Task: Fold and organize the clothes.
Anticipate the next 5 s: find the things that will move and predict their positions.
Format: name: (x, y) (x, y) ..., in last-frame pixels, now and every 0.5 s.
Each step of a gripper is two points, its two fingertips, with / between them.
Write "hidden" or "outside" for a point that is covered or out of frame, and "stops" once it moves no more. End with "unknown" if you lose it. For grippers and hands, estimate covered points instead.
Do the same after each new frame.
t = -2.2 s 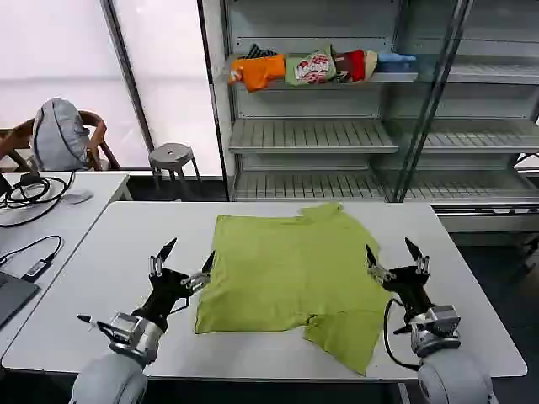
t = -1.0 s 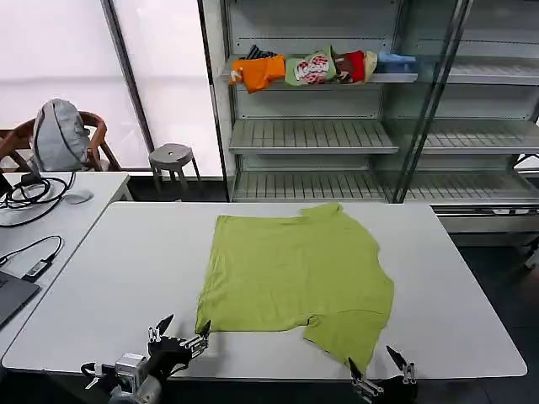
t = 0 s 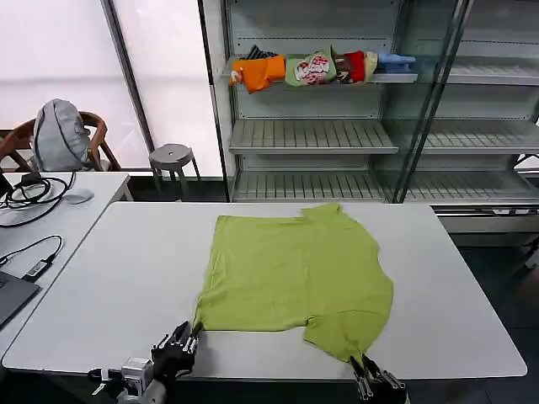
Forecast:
lime green T-shirt: (298, 278) (299, 274) (299, 267) (299, 258) (298, 253) (297, 252) (297, 252) (297, 252) (297, 252) (298, 252) (294, 265)
robot's left gripper: (195, 328)/(196, 329) (198, 306)/(199, 306) (209, 277)/(210, 277) (213, 265)/(213, 265) (212, 261)/(212, 261) (213, 261)/(213, 261) (200, 259)/(225, 260) (195, 256)/(220, 258) (210, 271)/(211, 271) (211, 278)/(212, 278) (210, 286)/(211, 287)
robot's right gripper: (352, 354)/(352, 354) (359, 309)/(359, 309) (360, 275)/(360, 275) (356, 259)/(356, 259) (357, 255)/(357, 255) (357, 252)/(357, 252) (346, 254)/(373, 251) (354, 259)/(382, 256) (369, 277)/(369, 277) (370, 281)/(370, 281) (367, 285)/(367, 285)

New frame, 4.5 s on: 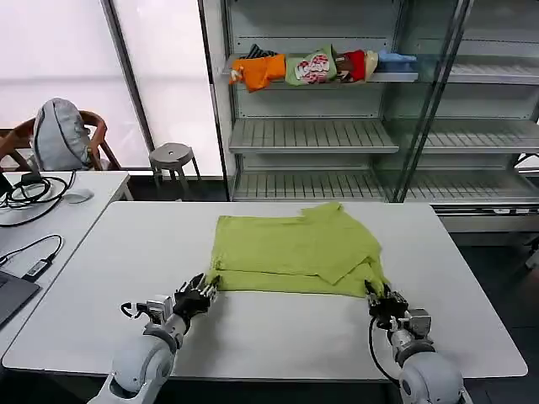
lime green T-shirt: (298, 252) (294, 265) (289, 278) (284, 292) (282, 299) stops
robot's left gripper: (211, 278)/(212, 278) (210, 286)/(211, 287) (195, 306)/(196, 306) (161, 318)/(192, 327) (159, 293)/(192, 305) (173, 259)/(202, 269) (184, 248)/(209, 254) (184, 249)/(208, 253) (184, 248)/(207, 252) (198, 254)/(199, 254) (202, 257)/(202, 257)
robot's right gripper: (370, 281)/(370, 281) (367, 285)/(367, 285) (367, 306)/(367, 306) (347, 332)/(380, 325) (347, 293)/(381, 287) (336, 239)/(364, 237) (322, 221)/(347, 220) (312, 222)/(336, 220) (308, 229)/(331, 227) (321, 236)/(321, 236) (319, 238)/(319, 238)

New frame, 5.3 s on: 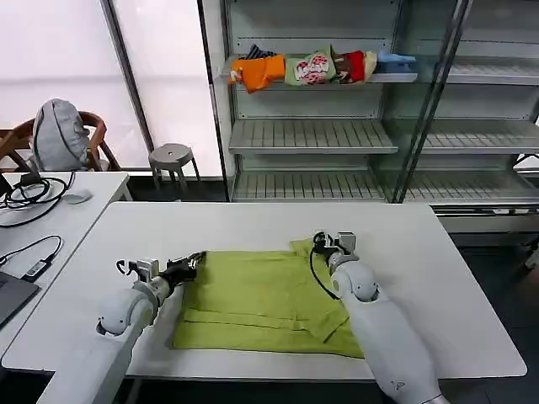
lime green T-shirt: (281, 300) (281, 301) (280, 306) (280, 312) (280, 315) stops
robot's left gripper: (204, 258)/(204, 258) (202, 255)/(203, 255) (196, 259)/(196, 259) (195, 277)/(196, 278) (197, 286)/(198, 286) (197, 288)/(197, 289) (183, 290)/(208, 297) (179, 289)/(205, 297) (179, 289)/(208, 290) (180, 298)/(210, 296) (174, 304)/(205, 301)
robot's right gripper: (320, 238)/(320, 238) (327, 237)/(327, 237) (334, 247)/(334, 247) (337, 263)/(337, 263) (341, 269)/(341, 269) (341, 272)/(341, 272) (330, 277)/(358, 273) (332, 284)/(361, 279) (341, 299)/(372, 293) (352, 308)/(385, 301) (353, 313)/(387, 306)

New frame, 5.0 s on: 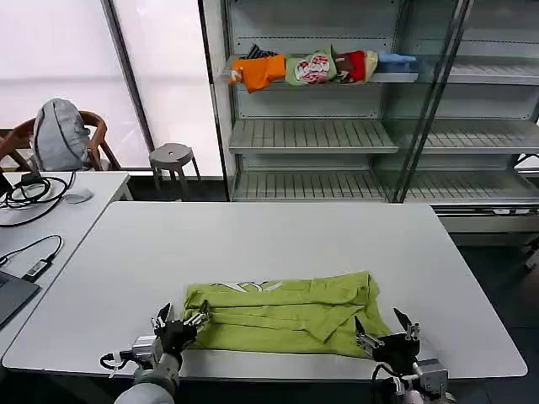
lime green T-shirt: (283, 316) (284, 316) (272, 315) (240, 313) (207, 311) (205, 310) (224, 312) (233, 311) stops
robot's left gripper: (174, 304)/(205, 301) (192, 306)/(193, 306) (195, 310)/(195, 310) (178, 302)/(178, 302) (108, 285)/(108, 285) (151, 274)/(151, 275) (223, 284)/(223, 284) (244, 284)/(245, 284) (244, 279)/(260, 285) (247, 280)/(278, 290) (239, 263)/(272, 271)
robot's right gripper: (353, 314)/(387, 307) (351, 317)/(385, 310) (350, 319)/(384, 312) (350, 317)/(383, 310) (347, 313)/(380, 305) (353, 314)/(386, 306) (362, 317)/(396, 310) (363, 316)/(397, 309) (362, 314)/(396, 308) (360, 316)/(394, 309) (356, 313)/(390, 306)

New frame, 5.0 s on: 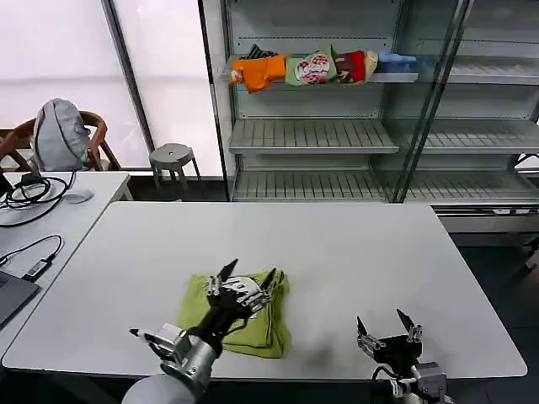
lime green T-shirt: (235, 314) (235, 314) (235, 314) (235, 314) (235, 314) (235, 314) (234, 313) (226, 308) (193, 306) (162, 302) (135, 294)
robot's left gripper: (239, 263)/(272, 271) (183, 286)/(215, 288) (172, 299)/(202, 300) (175, 300)/(204, 300) (180, 297)/(209, 296) (184, 304)/(212, 305) (197, 306)/(198, 306) (198, 307)/(199, 307) (191, 302)/(192, 302) (113, 279)/(114, 279) (91, 260)/(92, 261)

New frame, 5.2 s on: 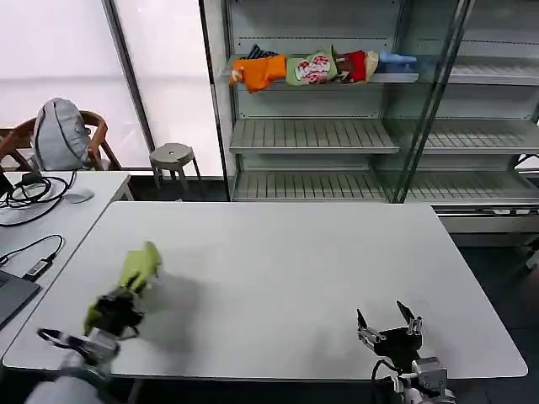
lime green T-shirt: (125, 291) (188, 305) (225, 305) (237, 306) (244, 308) (251, 311) (253, 311) (255, 311) (260, 309) (264, 308) (265, 307)
robot's left gripper: (140, 276)/(142, 277) (222, 288)/(223, 289) (240, 281)/(273, 291) (295, 289)/(328, 303) (256, 265)/(290, 276) (148, 245)/(185, 252) (106, 242)/(145, 248) (101, 241)/(140, 246) (101, 241)/(141, 248) (114, 237)/(153, 245) (129, 235)/(167, 245)
robot's right gripper: (357, 306)/(391, 299) (363, 307)/(398, 299) (367, 300)/(403, 292) (382, 287)/(419, 280) (373, 281)/(408, 274) (301, 296)/(331, 283) (278, 313)/(305, 296) (290, 310)/(316, 294) (301, 296)/(327, 283) (322, 258)/(351, 248) (348, 239)/(379, 232)

